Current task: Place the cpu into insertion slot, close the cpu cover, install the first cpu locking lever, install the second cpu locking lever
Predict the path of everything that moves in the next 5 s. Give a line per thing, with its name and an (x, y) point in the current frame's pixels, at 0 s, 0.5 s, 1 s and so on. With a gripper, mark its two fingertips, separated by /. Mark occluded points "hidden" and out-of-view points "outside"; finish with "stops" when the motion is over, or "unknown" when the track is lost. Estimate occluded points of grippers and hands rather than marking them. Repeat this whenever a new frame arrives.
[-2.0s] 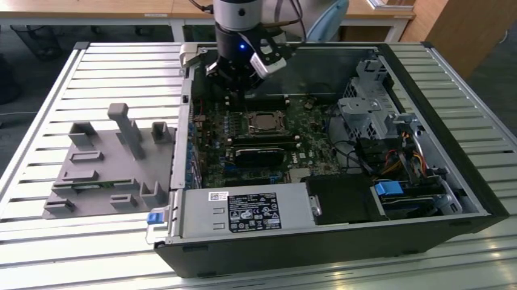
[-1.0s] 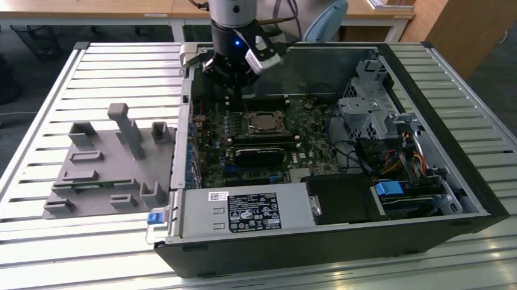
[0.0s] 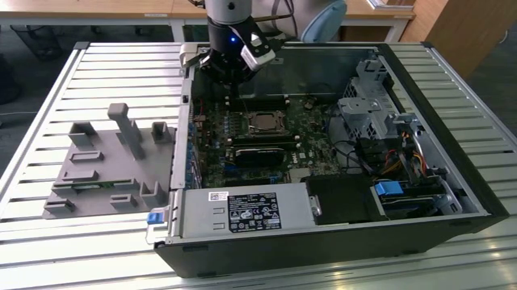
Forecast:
metal CPU locking lever: (246, 104) (246, 104) (246, 104) (246, 104) (246, 103) (247, 102) (249, 102) (251, 102) (253, 102) (255, 103) (257, 104)
gripper: (234, 102)/(233, 102) (234, 101)/(233, 101) (235, 101)/(235, 101) (238, 101)/(237, 101) (240, 101)/(240, 101) (242, 101)/(242, 101) (245, 101)/(245, 101) (247, 101)/(247, 101) (249, 101)/(249, 101) stops

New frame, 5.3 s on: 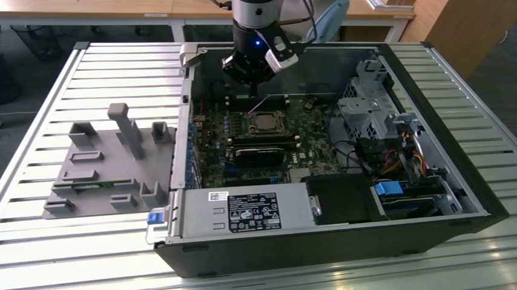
gripper: (252, 100)/(252, 100) (254, 101)/(254, 101) (255, 102)/(255, 102) (258, 103)/(257, 103) (258, 103)/(258, 103) (259, 104)/(259, 104) (260, 104)/(260, 104) (261, 104)/(261, 104) stops

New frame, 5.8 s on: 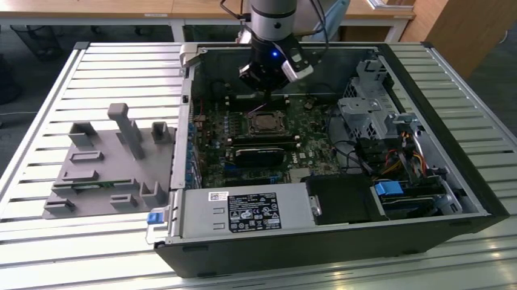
gripper: (265, 106)/(265, 106) (266, 106)/(266, 106) (267, 107)/(267, 107) (267, 108)/(267, 108) (268, 109)/(268, 109) (268, 111)/(268, 111) (269, 113)/(268, 113) stops

